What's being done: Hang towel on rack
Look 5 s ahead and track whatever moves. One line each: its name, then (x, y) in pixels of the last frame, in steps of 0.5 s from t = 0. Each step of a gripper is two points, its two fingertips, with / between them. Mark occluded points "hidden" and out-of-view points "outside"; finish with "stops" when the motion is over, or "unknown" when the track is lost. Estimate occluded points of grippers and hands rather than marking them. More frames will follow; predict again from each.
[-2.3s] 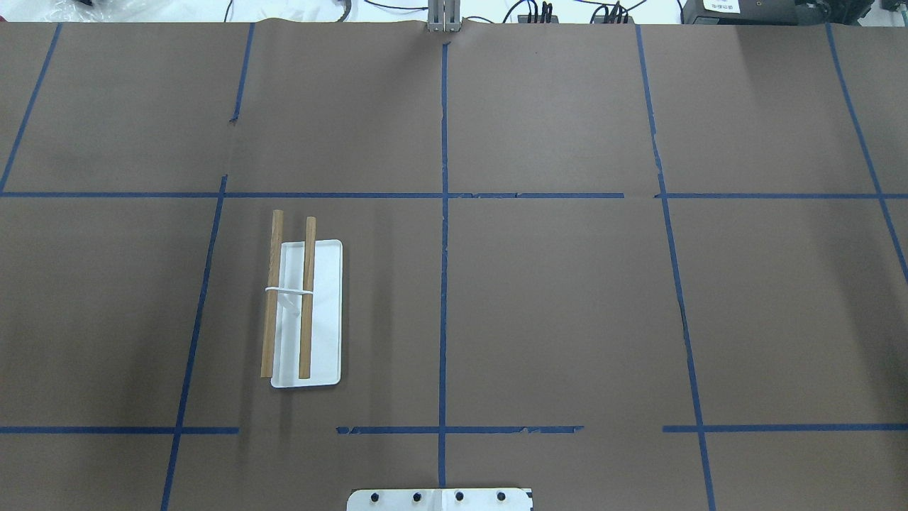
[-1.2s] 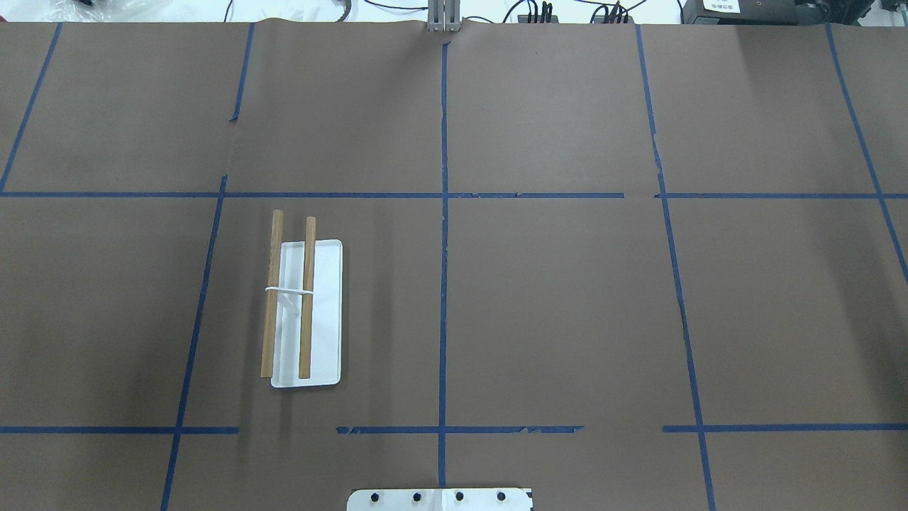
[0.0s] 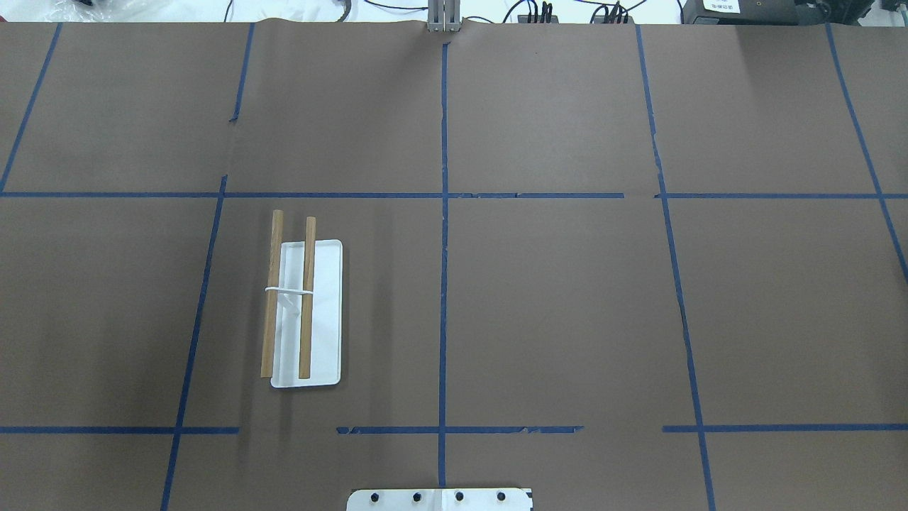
purple towel: hidden hidden hidden hidden hidden (903, 189) (891, 107) (803, 54) (672, 68) (595, 92) (527, 116)
robot's left gripper: outside outside outside outside outside outside outside outside (15, 70)/(63, 78) (212, 96)/(253, 78) (330, 114)/(362, 64)
robot's right gripper: outside outside outside outside outside outside outside (799, 29)/(805, 27) (661, 50)/(667, 49) (581, 87)/(587, 85) (528, 118)/(535, 115)

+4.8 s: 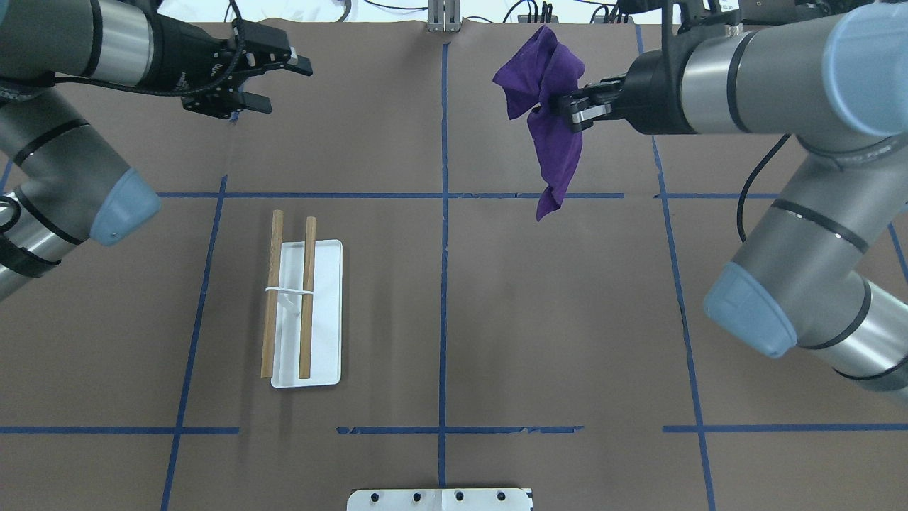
purple towel: (546, 108) (509, 123) (495, 129) (484, 136) (486, 142) (486, 149) (457, 173) (473, 180) (469, 168) (465, 155) (452, 185)
robot's left gripper: (289, 107)/(325, 67) (394, 135)/(418, 74) (430, 139)/(449, 70) (437, 137)/(456, 67) (453, 142)/(472, 76) (478, 123)/(480, 116) (477, 120)/(478, 118) (478, 118)/(478, 117) (480, 118)/(481, 117) (477, 96)/(478, 94) (455, 101)/(456, 100)
robot's right gripper: (542, 110)/(549, 107) (511, 126)/(518, 123) (492, 136)/(500, 133) (487, 142)/(495, 138) (486, 144)/(494, 141) (486, 147)/(495, 143) (476, 162)/(531, 137) (511, 190)/(570, 160) (634, 247)/(687, 215) (787, 231)/(840, 218) (869, 230)/outside

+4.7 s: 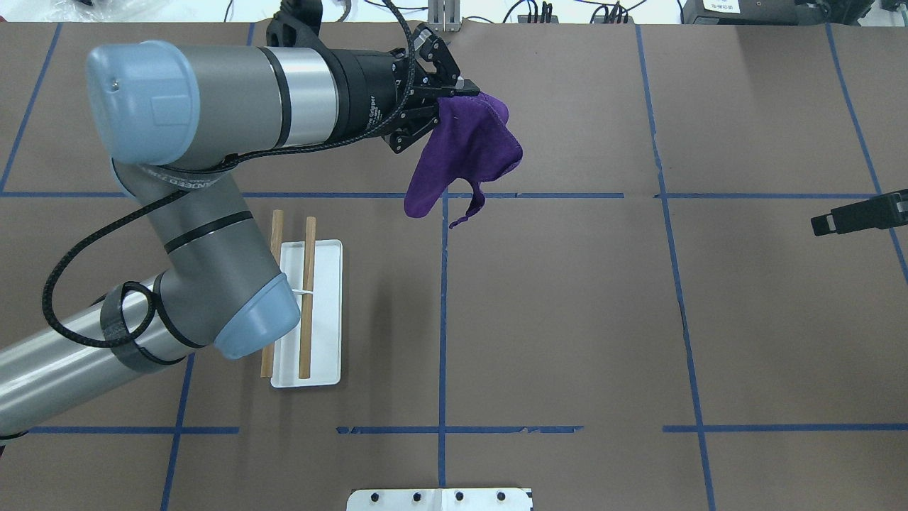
purple towel: (464, 150) (445, 205) (425, 259) (347, 271) (289, 266) (280, 263) (282, 262) (286, 262) (293, 266) stops
robot's left gripper: (472, 91)/(472, 89) (448, 127)/(449, 126) (416, 206)/(417, 205) (325, 229)/(326, 228) (240, 215)/(240, 215) (196, 218)/(197, 218) (192, 230)/(193, 229) (170, 240)/(202, 227) (155, 242)/(215, 226) (121, 209)/(187, 202) (44, 171)/(111, 180)
robot's right gripper: (815, 225)/(869, 213) (900, 236)/outside outside outside outside outside outside outside outside outside outside

